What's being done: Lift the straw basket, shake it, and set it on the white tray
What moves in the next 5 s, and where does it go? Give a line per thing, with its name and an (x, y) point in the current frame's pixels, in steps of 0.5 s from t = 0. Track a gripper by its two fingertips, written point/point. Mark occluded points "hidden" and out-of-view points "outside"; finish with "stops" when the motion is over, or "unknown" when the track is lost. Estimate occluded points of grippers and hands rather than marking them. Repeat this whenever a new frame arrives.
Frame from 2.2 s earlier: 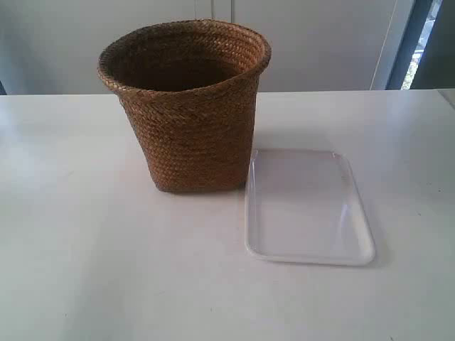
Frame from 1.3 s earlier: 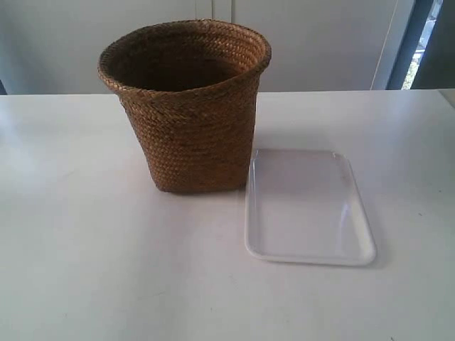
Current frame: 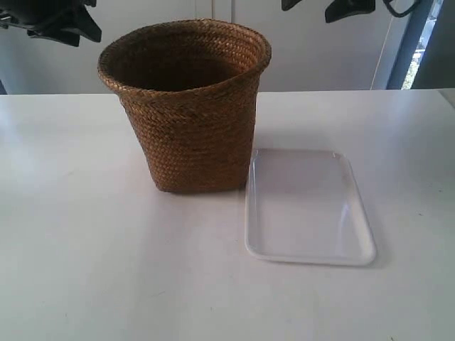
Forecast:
woven straw basket: (188, 102) (188, 102) (188, 102) (187, 102) (188, 101) (187, 87) (184, 74) (179, 95) (175, 114) (179, 117) (185, 117)
pile of red cylinders: hidden hidden hidden hidden hidden hidden hidden (186, 159) (189, 178) (193, 184) (197, 185)
robot's left gripper: (80, 40)/(105, 29) (101, 51)/(125, 42) (99, 61)/(132, 50) (109, 83)/(142, 70) (120, 77)/(142, 66) (131, 68)/(140, 63) (114, 30)/(125, 26) (107, 55)/(120, 51) (83, 84)/(96, 80) (94, 75)/(107, 71) (105, 85)/(117, 82)
robot's right gripper: (284, 6)/(324, 19) (259, 18)/(302, 28) (241, 48)/(283, 55) (240, 60)/(281, 67) (245, 66)/(271, 72) (250, 63)/(256, 64) (256, 34)/(263, 35) (263, 74)/(271, 74) (268, 102)/(276, 101) (271, 100)/(279, 99) (272, 114)/(280, 113)

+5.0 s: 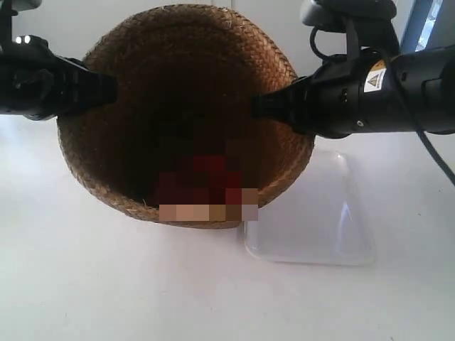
woven straw basket: (185, 117) (190, 124) (188, 127) (185, 129) (177, 127) (170, 124) (162, 113) (151, 67) (142, 106) (139, 75) (135, 112)
pile of red cylinders: (197, 185) (200, 191) (193, 189) (188, 187) (183, 190) (179, 193) (177, 182) (184, 118) (158, 181) (171, 150) (151, 190)
robot's left gripper: (105, 85)/(117, 82) (114, 97)/(127, 95) (111, 89)/(124, 87) (105, 96)/(117, 94) (99, 99)/(112, 97) (88, 96)/(101, 94) (77, 92)/(91, 90) (46, 25)/(60, 21) (53, 76)/(67, 73) (47, 26)/(61, 22) (59, 77)/(72, 75)
robot's right gripper: (272, 114)/(280, 113) (271, 118)/(279, 116) (266, 133)/(274, 132) (267, 138)/(274, 137) (263, 138)/(270, 137) (266, 133)/(273, 131) (263, 137)/(270, 136) (255, 58)/(264, 57) (240, 129)/(247, 128) (238, 71)/(247, 70) (230, 116)/(238, 115)

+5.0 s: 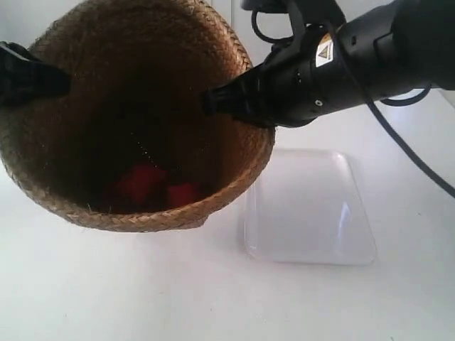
woven straw basket: (135, 112) (136, 116) (136, 128) (135, 131) (133, 85) (135, 82) (136, 115) (137, 127) (141, 119) (144, 119) (146, 125)
pile of red cylinders: (151, 190) (154, 192) (161, 195) (164, 202) (163, 166) (170, 160) (172, 186) (163, 196) (162, 189) (173, 188) (171, 197)
robot's left gripper: (59, 77)/(72, 75) (60, 97)/(73, 95) (31, 16)/(45, 12) (50, 71)/(63, 68) (56, 95)/(68, 92) (50, 57)/(62, 53) (50, 82)/(62, 79) (12, 23)/(24, 18) (27, 78)/(39, 74) (48, 79)/(60, 74) (42, 58)/(53, 53)
robot's right gripper: (230, 116)/(238, 115) (234, 142)/(241, 141) (232, 67)/(240, 66) (238, 121)/(246, 120) (234, 140)/(241, 139) (236, 92)/(244, 90) (244, 134)/(251, 132) (248, 55)/(257, 53) (252, 108)/(260, 106) (258, 114)/(266, 113) (260, 101)/(268, 100)

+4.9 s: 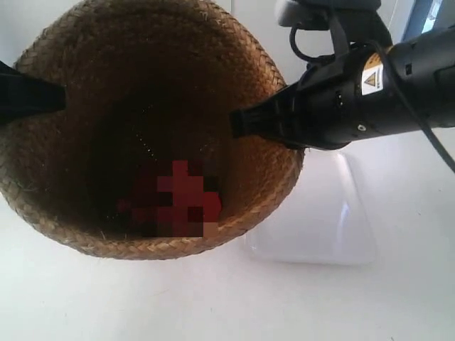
woven straw basket: (146, 126) (146, 118) (142, 109) (188, 84) (242, 86) (298, 94) (297, 92) (297, 89) (301, 100) (308, 116) (317, 120)
pile of red cylinders: (172, 198) (168, 194) (159, 185) hidden hidden hidden hidden hidden hidden hidden hidden
robot's left gripper: (49, 87)/(60, 83) (50, 89)/(62, 85) (44, 72)/(55, 68) (88, 43)/(98, 35) (174, 58)/(185, 51) (220, 73)/(232, 68) (220, 71)/(231, 66) (219, 70)/(231, 65) (220, 72)/(231, 66) (227, 92)/(238, 87) (228, 86)/(246, 78)
robot's right gripper: (259, 127)/(267, 125) (255, 124)/(263, 123) (252, 107)/(259, 107) (290, 57)/(297, 57) (343, 51)/(350, 51) (364, 55)/(372, 54) (364, 55)/(372, 54) (364, 55)/(372, 54) (362, 62)/(369, 61) (386, 84)/(394, 83) (397, 88)/(405, 87)

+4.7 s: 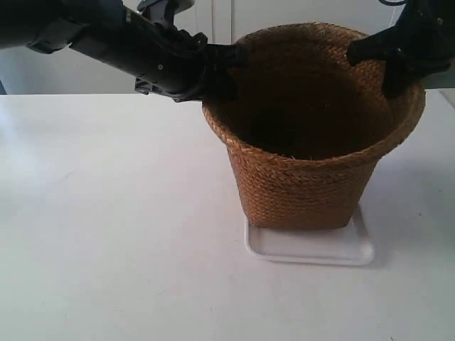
woven straw basket: (310, 122) (322, 119) (322, 123) (319, 128) stops
robot's left gripper: (228, 91)/(245, 83) (228, 86)/(246, 78) (228, 83)/(246, 76) (227, 83)/(245, 76) (226, 83)/(245, 77) (216, 81)/(253, 71) (215, 68)/(251, 57) (216, 66)/(253, 56) (196, 29)/(230, 19) outside outside
robot's right gripper: (388, 94)/(395, 93) (401, 87)/(408, 86) (396, 88)/(404, 87) (396, 105)/(403, 105) (401, 105)/(409, 104) (391, 110)/(432, 104) (386, 107)/(434, 100) (384, 100)/(442, 91) (407, 43)/outside outside outside

